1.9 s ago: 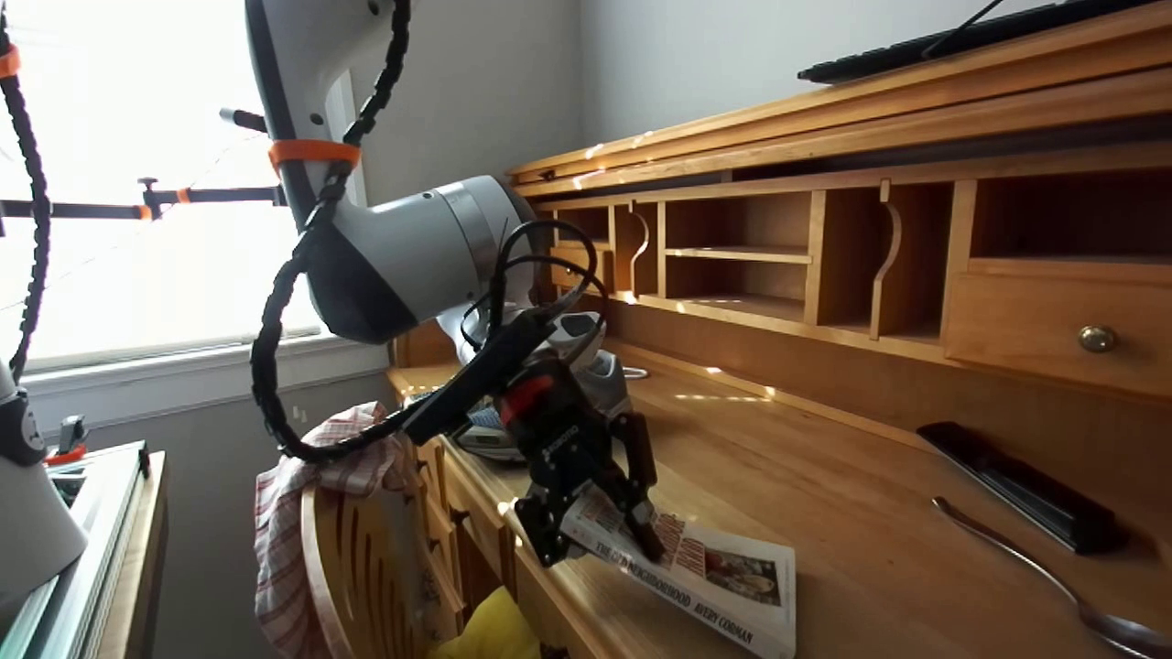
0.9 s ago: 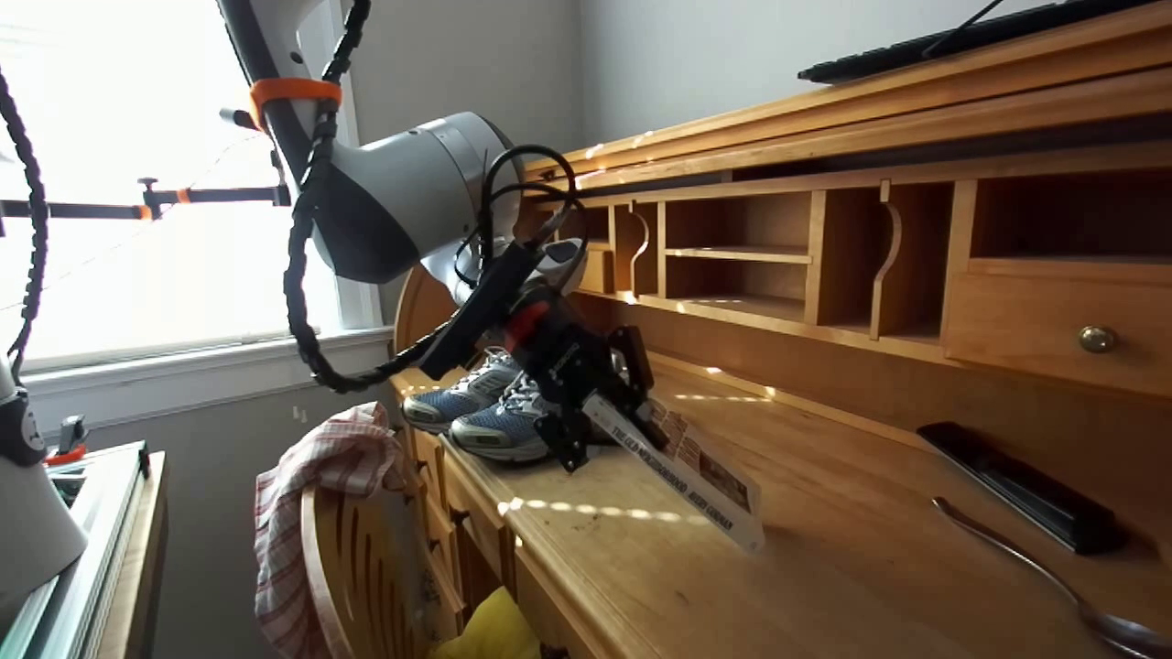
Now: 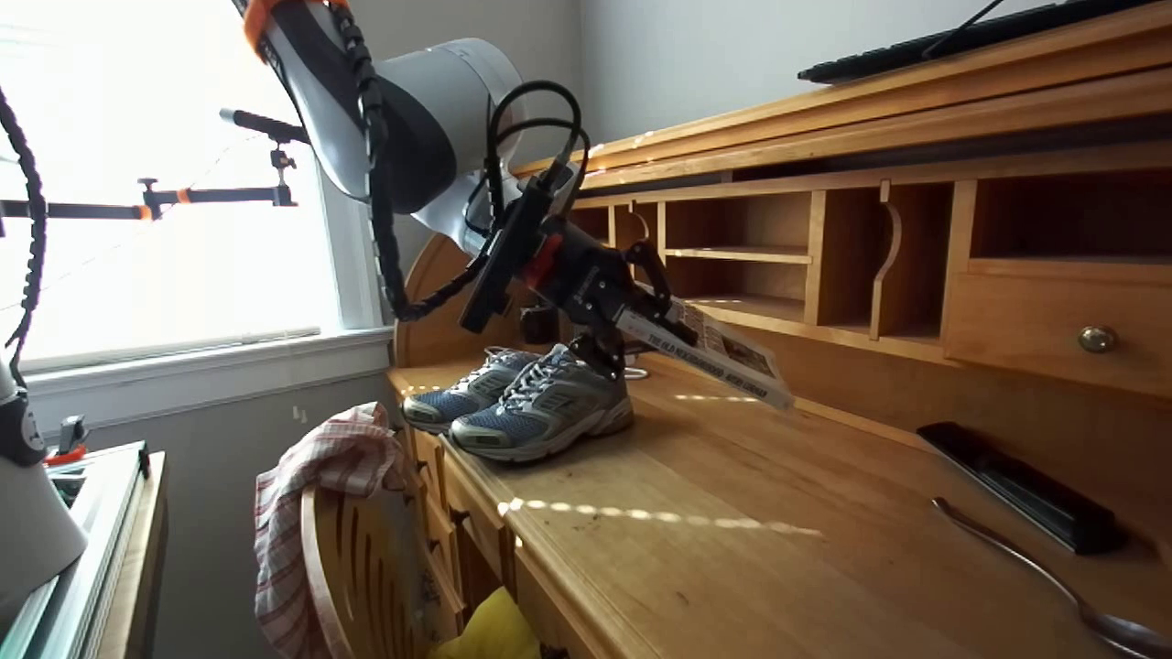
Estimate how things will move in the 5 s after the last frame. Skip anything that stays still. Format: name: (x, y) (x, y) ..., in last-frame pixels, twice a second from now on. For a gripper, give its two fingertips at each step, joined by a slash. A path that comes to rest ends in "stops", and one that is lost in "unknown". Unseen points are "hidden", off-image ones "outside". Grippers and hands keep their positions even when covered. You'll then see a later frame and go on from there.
white paperback book: (705, 351) (711, 301) (715, 257) (706, 250) (698, 246) (672, 235) (673, 238) (681, 235) (703, 220) (725, 197) (746, 196)
gripper: (696, 342)/(683, 358) (711, 306)/(700, 322) (705, 254)/(695, 269) (701, 258)/(690, 273) (691, 251)/(679, 265) (666, 239)/(654, 250) (666, 246)/(654, 258) (675, 242)/(662, 253) (695, 230)/(682, 241) (717, 214)/(703, 223) (733, 211)/(719, 219)

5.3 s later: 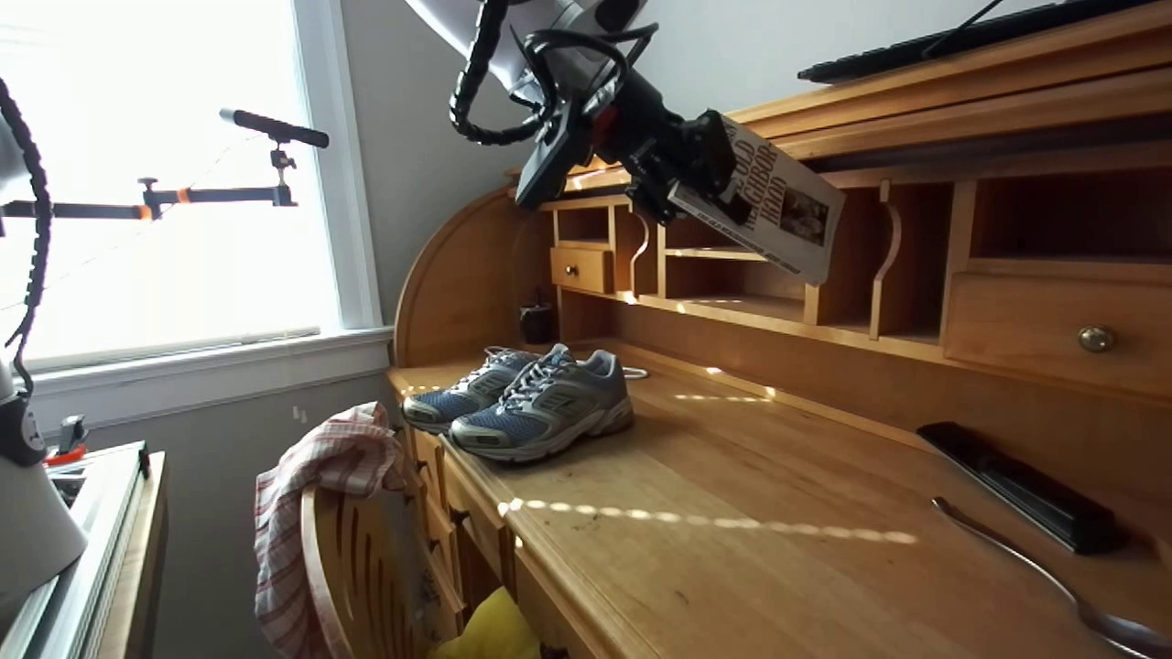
white paperback book: (758, 198) (758, 204) (776, 212) (794, 233) (792, 249) (786, 247) (790, 245) (799, 254) (807, 247) (815, 240) (823, 248)
gripper: (745, 219)/(731, 226) (745, 228)/(731, 233) (766, 238)/(750, 243) (782, 262)/(765, 264) (785, 283)/(767, 284) (779, 279)/(761, 281) (786, 277)/(768, 279) (795, 290)/(776, 292) (796, 290)/(778, 292) (815, 265)/(797, 269) (819, 278)/(801, 281)

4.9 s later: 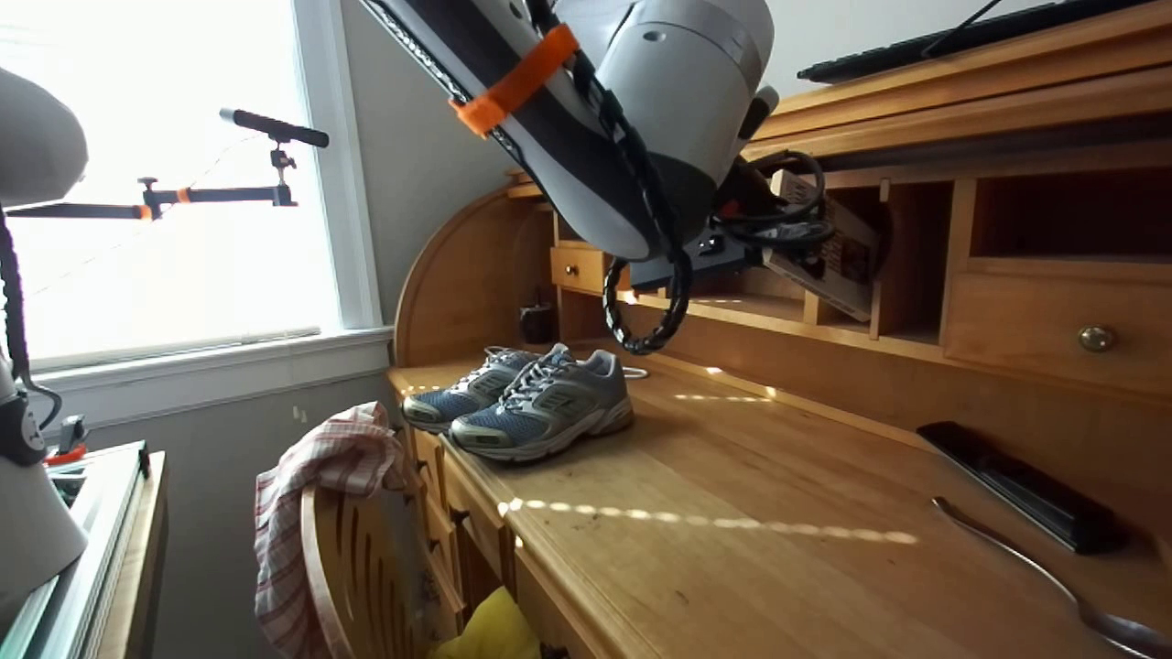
white paperback book: (822, 247) (831, 251) (839, 251) (844, 252) (847, 253) (850, 253) (852, 259) (852, 275) stops
gripper: (819, 275)/(801, 278) (827, 280)/(809, 284) (834, 281)/(816, 284) (841, 281)/(823, 285) (845, 284)/(828, 287) (847, 285)/(830, 289) (847, 286)/(830, 289) (873, 284)/(828, 293) (878, 286)/(829, 295) (858, 289)/(830, 294) (881, 275)/(825, 288)

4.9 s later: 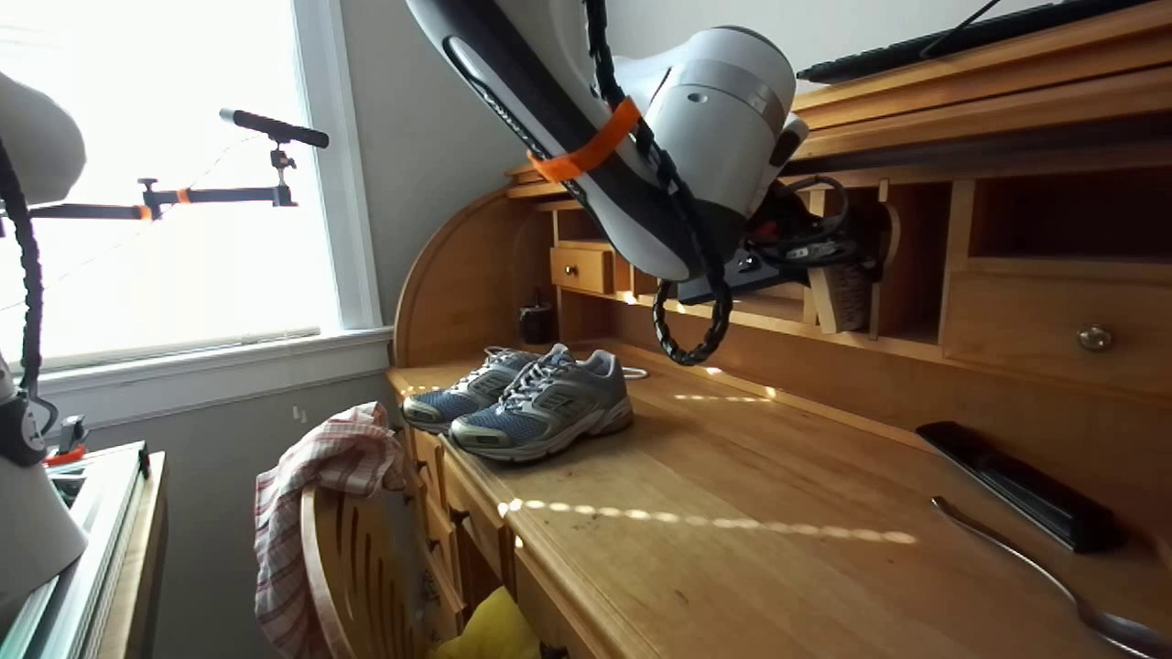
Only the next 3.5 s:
gripper: (876, 277)/(826, 289) (865, 259)/(799, 277) (831, 243)/(771, 263) (820, 222)/(763, 249) (795, 208)/(745, 240) (736, 222)/(698, 252) (681, 265)/(644, 283) (671, 266)/(633, 283)

